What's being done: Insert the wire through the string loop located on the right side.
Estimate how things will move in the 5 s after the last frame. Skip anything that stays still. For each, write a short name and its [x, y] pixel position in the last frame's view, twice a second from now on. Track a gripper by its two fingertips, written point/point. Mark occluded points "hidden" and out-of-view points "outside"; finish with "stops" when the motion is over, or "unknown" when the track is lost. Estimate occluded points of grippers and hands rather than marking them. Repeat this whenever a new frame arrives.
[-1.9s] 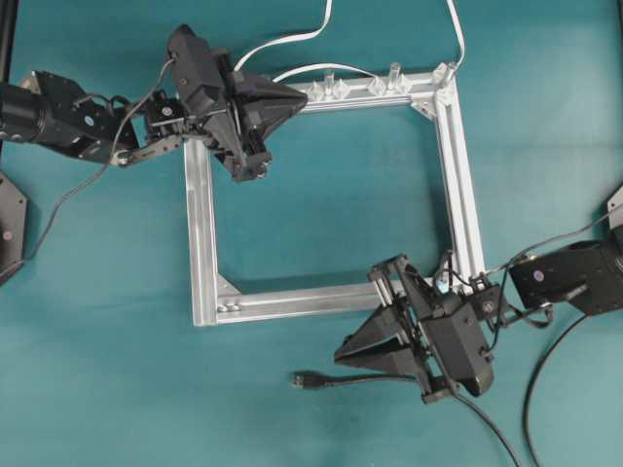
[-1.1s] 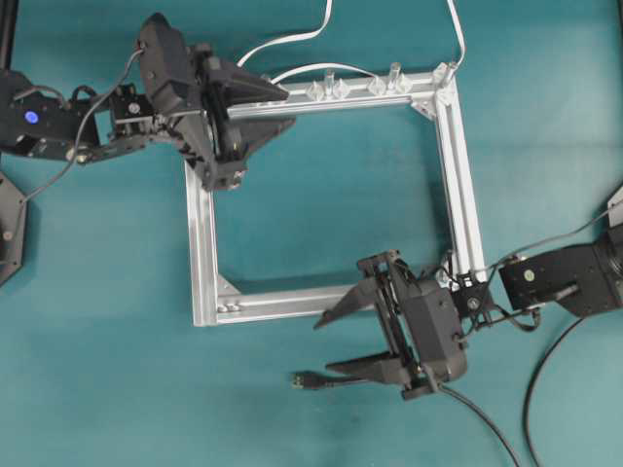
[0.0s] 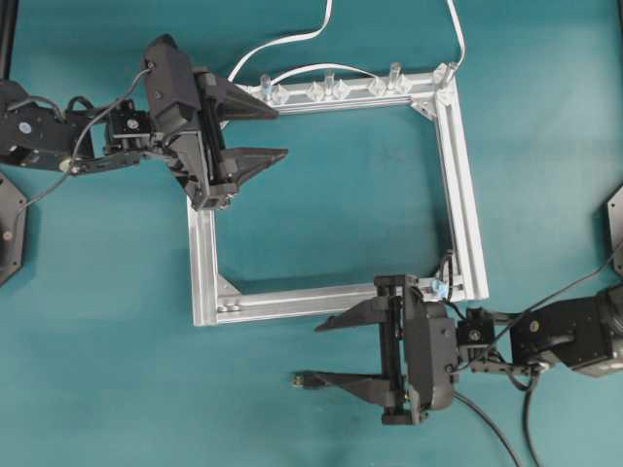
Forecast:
black USB cable: [456, 394] [456, 394] [456, 394] [456, 394] [456, 394] [456, 395] [459, 391] [466, 386] [472, 381] [501, 377] [531, 370]
robot's left gripper: [272, 108]/[287, 161] [270, 115]/[284, 168] [271, 118]/[284, 172] [272, 121]/[284, 175] [272, 130]/[283, 184] [273, 132]/[284, 187] [272, 133]/[283, 187] [272, 133]/[284, 188] [270, 137]/[281, 192] [270, 142]/[281, 196] [274, 141]/[284, 196]
robot's right gripper: [319, 381]/[318, 327] [323, 385]/[321, 334] [321, 398]/[319, 347] [324, 402]/[321, 353] [328, 398]/[326, 369] [329, 393]/[328, 383] [327, 390]/[326, 380] [324, 382]/[323, 372] [326, 382]/[325, 372] [379, 379]/[378, 369] [437, 353]/[435, 343]

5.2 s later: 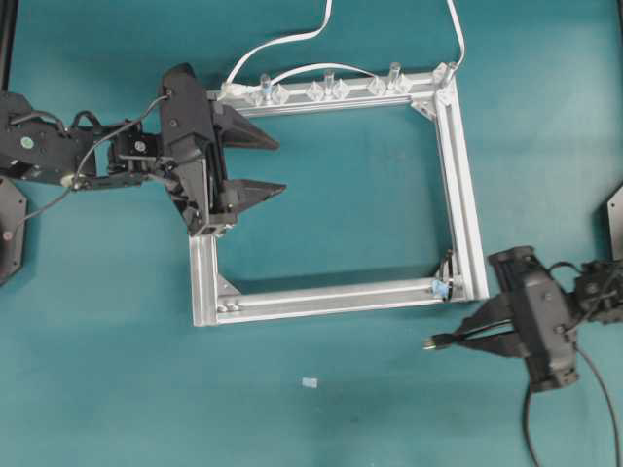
black USB cable: [540, 366] [547, 354] [549, 351] [548, 343] [547, 333] [547, 331] [547, 331] [547, 331] [549, 333] [551, 338] [551, 341]
robot's left gripper: [274, 141]/[284, 195] [278, 138]/[289, 193] [279, 138]/[290, 193] [284, 137]/[295, 192] [286, 141]/[295, 197] [286, 142]/[296, 198] [286, 143]/[295, 199] [286, 143]/[296, 199] [289, 140]/[299, 197] [290, 141]/[299, 198] [291, 151]/[299, 209]
robot's right gripper: [459, 344]/[457, 334] [501, 328]/[498, 318] [508, 324]/[505, 315] [503, 305]/[501, 296] [495, 280]/[493, 270] [494, 276]/[492, 267] [494, 276]/[492, 267] [494, 276]/[492, 267] [490, 277]/[488, 267] [472, 278]/[471, 269] [450, 279]/[449, 269]

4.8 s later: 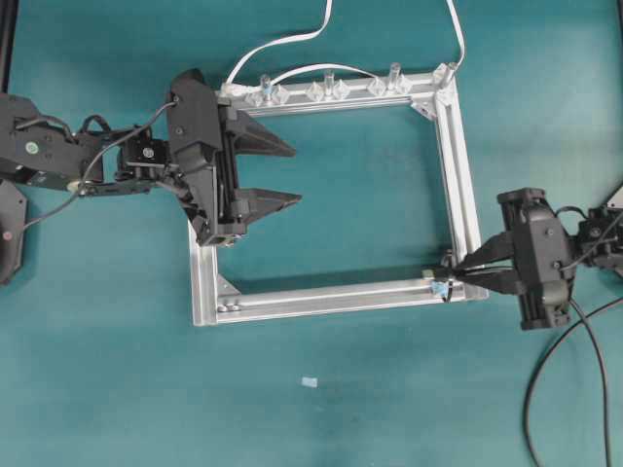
robot's left gripper: [291, 147]/[299, 204] [293, 162]/[299, 220] [288, 222]/[285, 282] [289, 251]/[282, 311] [358, 248]/[356, 307] [404, 230]/[404, 287] [419, 251]/[418, 308] [431, 256]/[430, 310] [428, 270]/[428, 289] stops
robot's right gripper: [458, 277]/[457, 268] [445, 280]/[443, 271] [443, 279]/[442, 270] [443, 279]/[442, 270] [443, 279]/[442, 270] [443, 279]/[442, 269] [443, 277]/[442, 268] [441, 277]/[441, 267] [441, 277]/[440, 268] [444, 278]/[443, 269] [448, 289]/[445, 259]

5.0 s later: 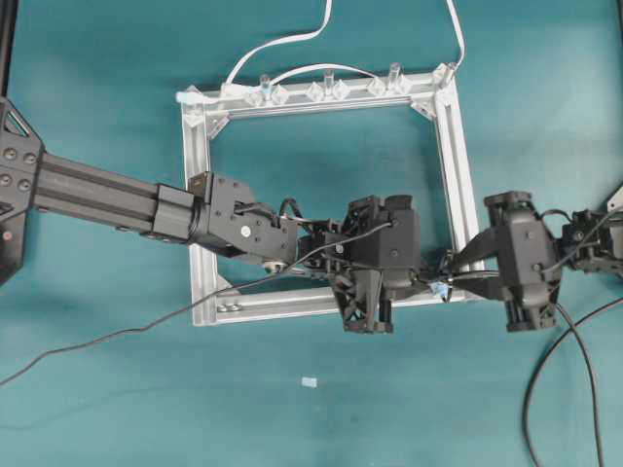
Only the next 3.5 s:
black USB cable: [546, 341] [544, 341] [527, 337] [498, 331] [469, 326] [460, 322] [456, 319] [454, 317]
robot's left gripper: [428, 271]/[427, 291] [425, 274]/[424, 294] [393, 268]/[392, 288] [328, 263]/[326, 283] [247, 262]/[245, 282] [182, 272]/[180, 292] [176, 280]/[173, 300] [171, 263]/[164, 318]
robot's right gripper: [448, 288]/[445, 260] [452, 303]/[446, 244] stops

